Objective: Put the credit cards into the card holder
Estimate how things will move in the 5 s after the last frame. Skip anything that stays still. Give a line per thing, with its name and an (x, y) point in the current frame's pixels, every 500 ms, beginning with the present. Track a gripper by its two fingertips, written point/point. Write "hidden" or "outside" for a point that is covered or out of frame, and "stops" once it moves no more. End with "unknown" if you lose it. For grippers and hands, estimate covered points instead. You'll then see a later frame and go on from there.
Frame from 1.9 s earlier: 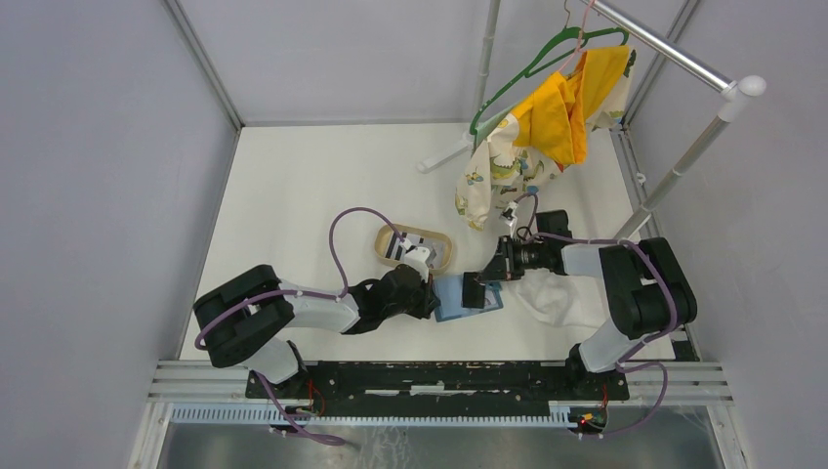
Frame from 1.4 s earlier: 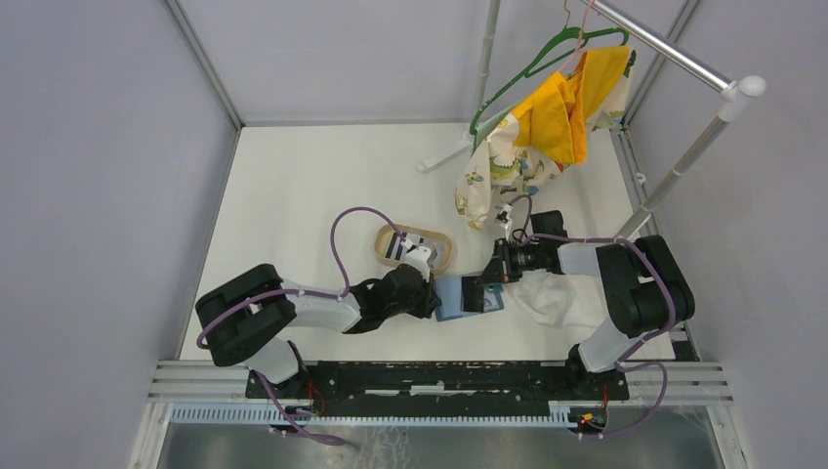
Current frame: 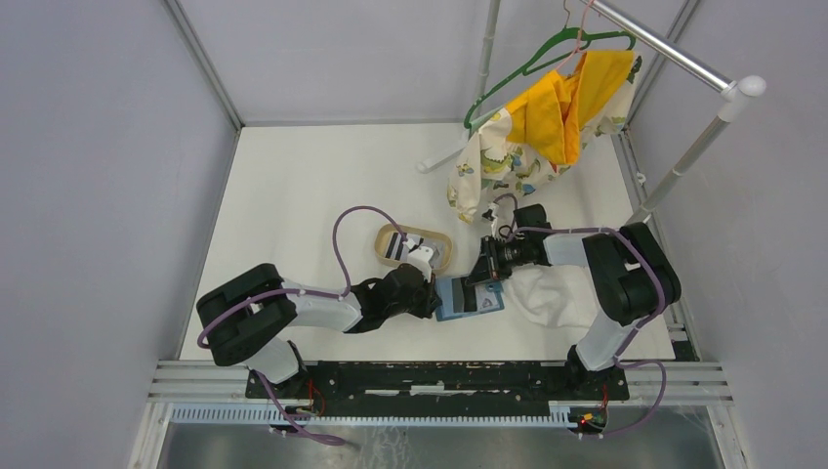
robot's left gripper: (440, 300)/(440, 300) (444, 296)/(447, 297) (479, 293)/(479, 293) (489, 296)/(489, 296) (485, 291)/(485, 291) (467, 287)/(476, 289) (459, 286)/(469, 288) (449, 286)/(465, 290) (441, 287)/(465, 295) (431, 286)/(450, 289) (439, 292)/(444, 292)
robot's right gripper: (467, 282)/(468, 282) (464, 282)/(466, 282) (464, 282)/(466, 282) (464, 282)/(466, 282) (463, 282)/(466, 282) (463, 282)/(466, 281) (462, 281)/(466, 281) (467, 276)/(472, 274) (476, 262)/(480, 256) (479, 277)/(479, 271) (471, 298)/(471, 298)

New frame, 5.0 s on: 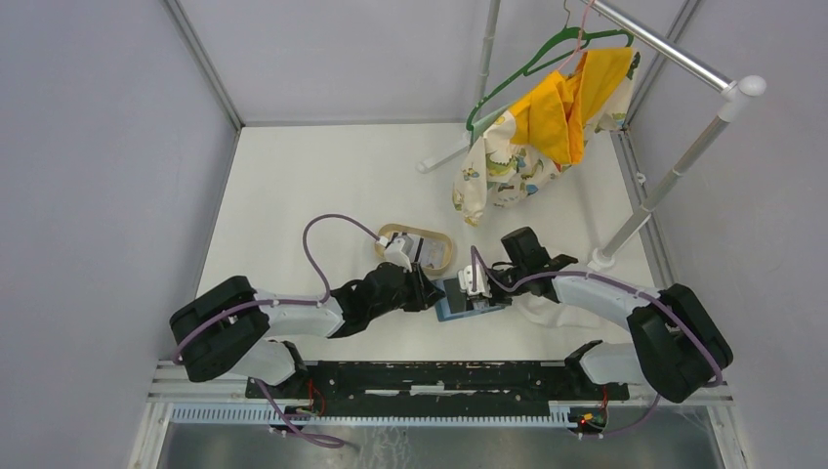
dark credit card: (459, 295) (459, 295) (459, 295) hidden hidden (483, 290) stops
robot's left gripper: (437, 292)/(443, 292) (437, 298)/(447, 298) (442, 295)/(448, 295) (439, 292)/(439, 292) (458, 290)/(458, 290) (485, 289)/(486, 289) (471, 273)/(473, 273) (409, 247)/(427, 249) (418, 246)/(436, 248) (427, 248)/(442, 250) (443, 254)/(453, 254)
robot's right gripper: (472, 300)/(472, 300) (470, 299)/(470, 299) (469, 298)/(469, 298) (469, 299)/(469, 299) (472, 295)/(472, 294) (491, 261)/(493, 249) (482, 266)/(483, 253) stops

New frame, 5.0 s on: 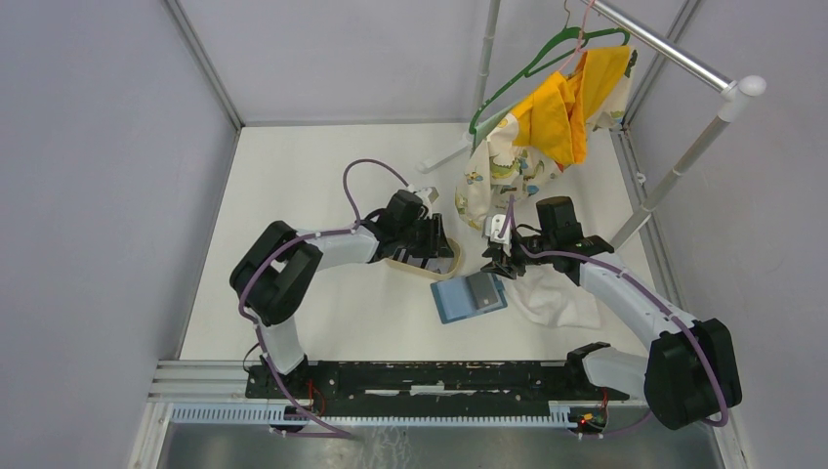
robot's left gripper: (442, 254)/(452, 254) (428, 249)/(444, 249) (434, 249)/(450, 250) (443, 256)/(454, 256) (449, 259)/(459, 259) (449, 260)/(459, 259) (452, 267)/(460, 266) (441, 252)/(453, 253) (402, 242)/(430, 248) (404, 246)/(432, 252) (414, 250)/(436, 256)
robot's right gripper: (481, 268)/(482, 256) (481, 268)/(482, 256) (481, 268)/(482, 255) (481, 272)/(482, 262) (473, 272)/(475, 266) (471, 277)/(474, 271) (470, 277)/(472, 271) (470, 276)/(472, 270) (468, 280)/(470, 273) stops

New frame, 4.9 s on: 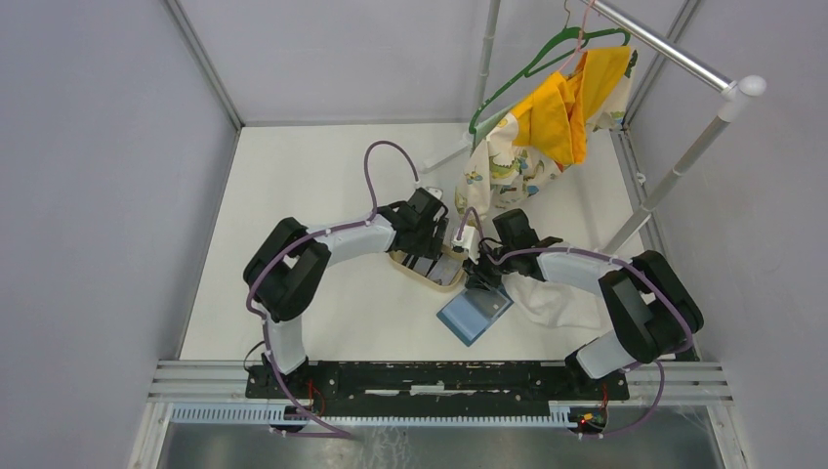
robot's left gripper: (410, 248)/(435, 255) (424, 257)/(439, 258) (427, 255)/(438, 255) (450, 263)/(456, 263) (428, 257)/(451, 259) (424, 260)/(451, 266) (426, 260)/(447, 266) (429, 261)/(447, 266) (428, 260)/(439, 263) (429, 262)/(448, 266) (438, 270)/(448, 272)

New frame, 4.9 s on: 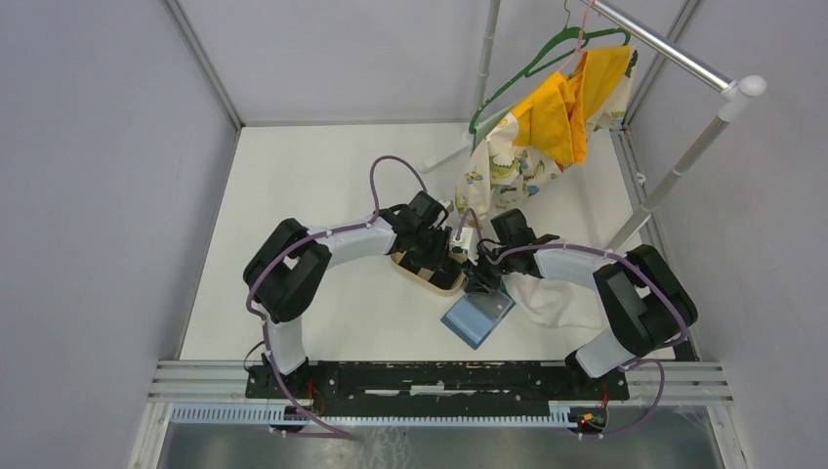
robot's left gripper: (437, 269)/(448, 272) (439, 270)/(444, 271) (439, 271)/(443, 271) (443, 267)/(447, 267) (449, 269)/(456, 269) (445, 274)/(455, 274) (448, 277)/(458, 277) (447, 276)/(457, 275) (443, 269)/(452, 268) (437, 263)/(440, 263) (428, 259)/(428, 259)

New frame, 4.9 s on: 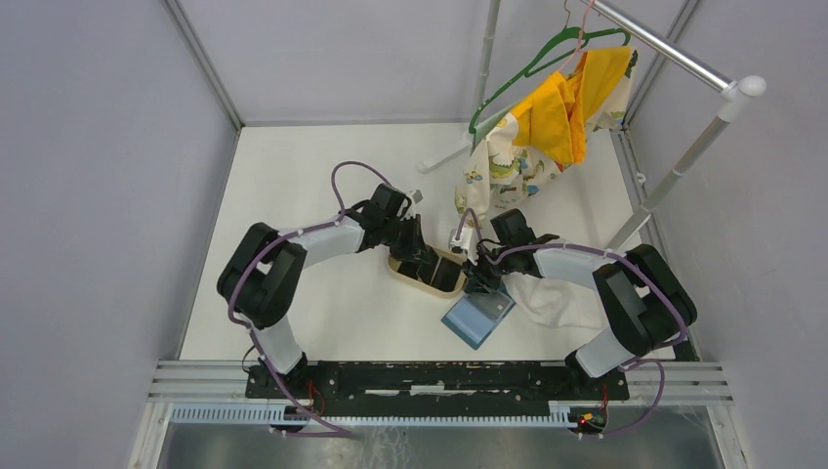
oval wooden tray: (428, 272) (419, 266) (410, 261) (401, 255) stops
black credit card: (424, 268) (419, 264) (413, 260) (408, 257) (418, 258) (427, 258) (435, 258) (442, 259) (442, 269) (434, 279) (424, 288)
robot's left gripper: (430, 262)/(430, 262) (417, 247)/(417, 247) (407, 244)/(407, 244) (402, 250)/(402, 250) (416, 250)/(416, 250) (436, 250)/(436, 250) (439, 249)/(439, 249) (445, 251)/(448, 254) (443, 263)/(447, 267) (440, 267)/(440, 267) (424, 285)/(424, 285)
robot's right gripper: (465, 290)/(466, 283) (468, 283)/(469, 273) (460, 284)/(460, 277) (417, 238)/(418, 225) (457, 298)/(453, 269) (442, 290)/(442, 269) (440, 277)/(440, 268) (442, 276)/(442, 276) (444, 284)/(444, 284) (444, 283)/(442, 272) (494, 319)/(494, 319)

